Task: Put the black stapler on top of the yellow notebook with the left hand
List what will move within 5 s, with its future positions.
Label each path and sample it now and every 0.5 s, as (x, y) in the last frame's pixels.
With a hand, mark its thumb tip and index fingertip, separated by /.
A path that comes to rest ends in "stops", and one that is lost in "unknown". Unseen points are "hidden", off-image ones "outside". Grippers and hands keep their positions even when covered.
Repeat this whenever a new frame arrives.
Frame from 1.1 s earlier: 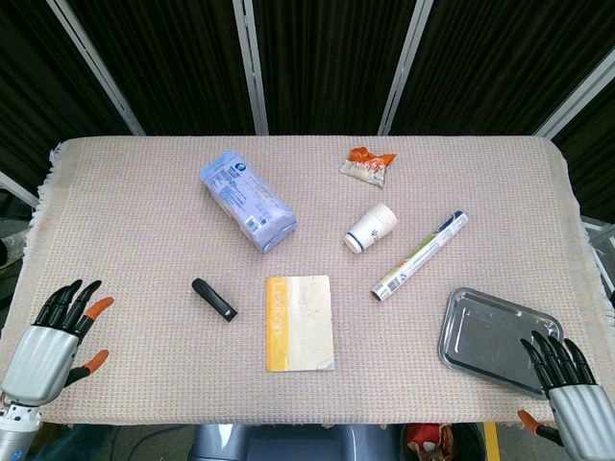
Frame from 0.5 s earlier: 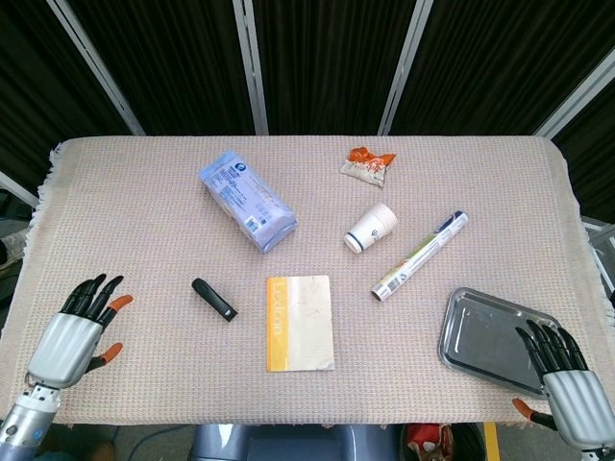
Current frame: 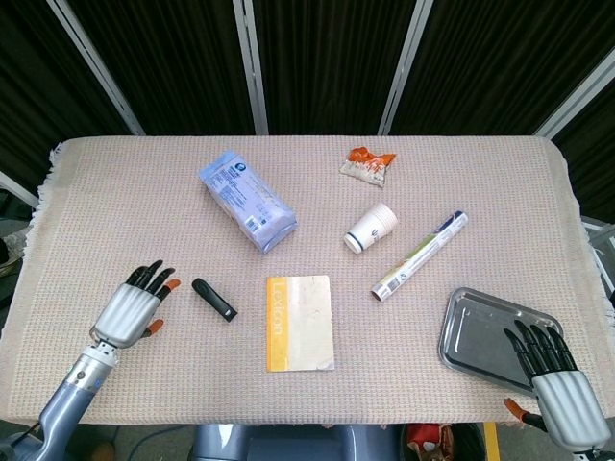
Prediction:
black stapler: (214, 300) (214, 300) (215, 299) (218, 295) (224, 287) (280, 284) (308, 310) (288, 307) (298, 318) (307, 336) (307, 336)
left robot hand: (161, 322)/(179, 281) (196, 315)/(216, 277) (205, 313)/(220, 287) (218, 306)/(228, 288) (226, 303)/(236, 283) (280, 297)/(297, 278) (305, 325)/(328, 305) (288, 319)/(307, 304) (300, 329)/(317, 318) (302, 329)/(328, 311) (259, 318)/(297, 275)
right robot hand: (505, 401)/(505, 329) (509, 394)/(510, 324) (513, 391)/(515, 321) (514, 389)/(516, 319) (513, 387)/(514, 317) (514, 387)/(517, 316) (522, 385)/(529, 314) (521, 385)/(527, 314) (525, 383)/(533, 313) stops

